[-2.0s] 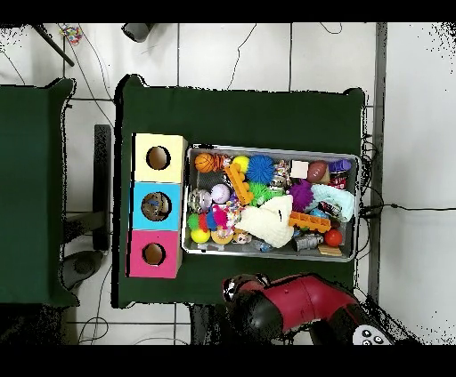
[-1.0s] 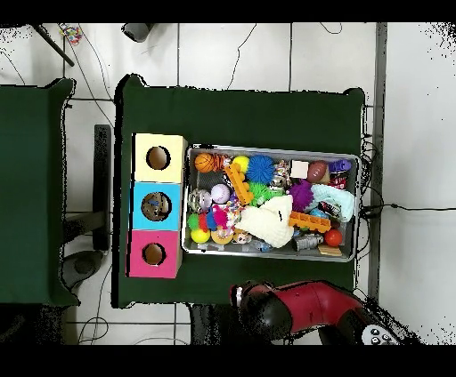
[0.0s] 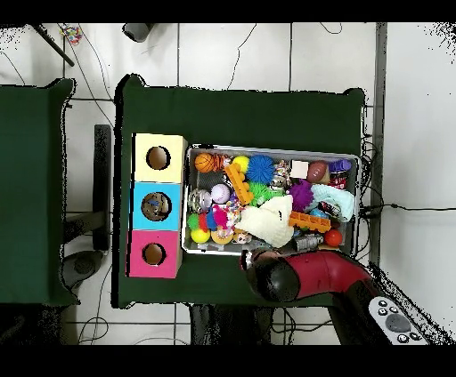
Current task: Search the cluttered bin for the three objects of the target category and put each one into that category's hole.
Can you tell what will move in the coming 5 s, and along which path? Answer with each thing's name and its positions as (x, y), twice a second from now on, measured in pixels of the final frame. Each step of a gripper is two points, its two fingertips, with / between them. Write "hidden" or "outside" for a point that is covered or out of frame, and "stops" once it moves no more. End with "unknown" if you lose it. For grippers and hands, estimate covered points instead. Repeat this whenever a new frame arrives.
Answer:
robot gripper: (249, 255)/(266, 253) (247, 242)/(264, 241) (238, 244)/(255, 243) (239, 245)/(256, 245) (253, 245)/(270, 244) (265, 245)/(282, 244) (255, 242)/(272, 241) (246, 240)/(263, 240) (246, 242)/(263, 241) (251, 241)/(268, 241) (258, 243)/(275, 243)

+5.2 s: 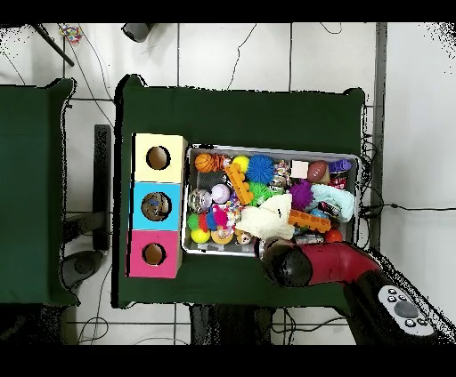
robot gripper: (261, 243)/(277, 243) (261, 246)/(277, 246) (265, 250)/(280, 250) (274, 257)/(289, 257) (279, 260)/(295, 260) (275, 258)/(291, 258) (260, 256)/(276, 256) (246, 257)/(262, 257) (244, 260)/(260, 260) (250, 259)/(265, 259) (257, 255)/(273, 255)

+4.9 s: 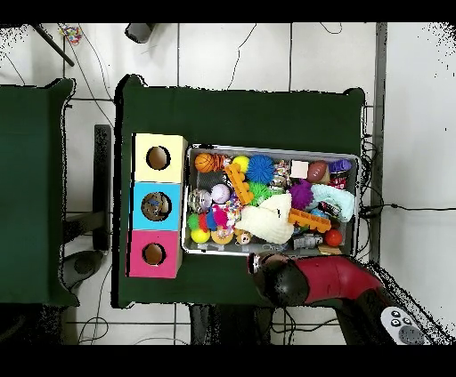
robot gripper: (256, 256)/(272, 256) (256, 252)/(272, 252) (255, 249)/(270, 249) (257, 250)/(273, 250) (260, 250)/(276, 250) (263, 249)/(279, 249) (266, 249)/(281, 249) (268, 247)/(284, 247) (271, 245)/(287, 245) (276, 243)/(292, 243) (280, 244)/(295, 244)

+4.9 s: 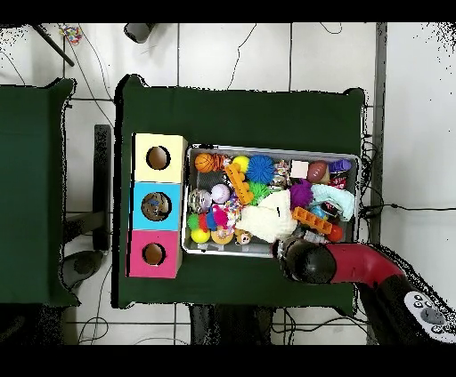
robot gripper: (279, 243)/(295, 243) (281, 248)/(297, 248) (280, 256)/(295, 256) (277, 261)/(292, 261) (277, 258)/(293, 258) (276, 251)/(292, 251) (277, 235)/(292, 235) (276, 219)/(292, 220) (270, 209)/(286, 210) (269, 210)/(285, 211) (278, 223)/(293, 225)

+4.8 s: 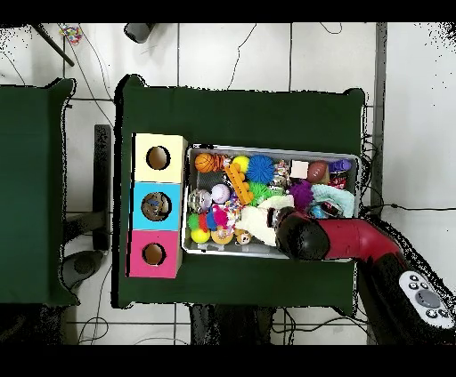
robot gripper: (273, 215)/(289, 216) (285, 235)/(301, 238) (281, 237)/(297, 239) (274, 238)/(290, 239) (269, 243)/(284, 243) (271, 250)/(287, 250) (279, 256)/(295, 256) (281, 258)/(297, 259) (274, 257)/(290, 257) (270, 255)/(286, 255) (271, 255)/(287, 255)

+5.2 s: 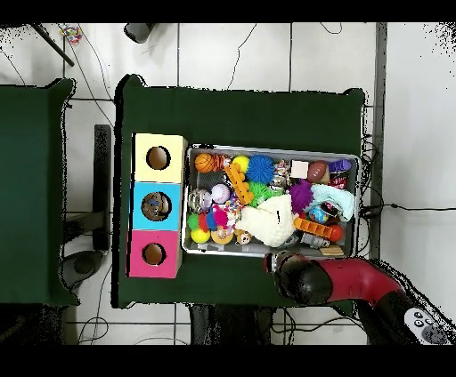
small clear plastic bottle: (290, 240) (290, 240) (290, 240) hidden (291, 240) (293, 239) (296, 238) (299, 239) stops
robot gripper: (271, 255)/(287, 255) (279, 252)/(294, 252) (280, 246)/(296, 246) (274, 243)/(290, 243) (270, 244)/(286, 244) (274, 244)/(289, 244) (276, 243)/(292, 243) stops

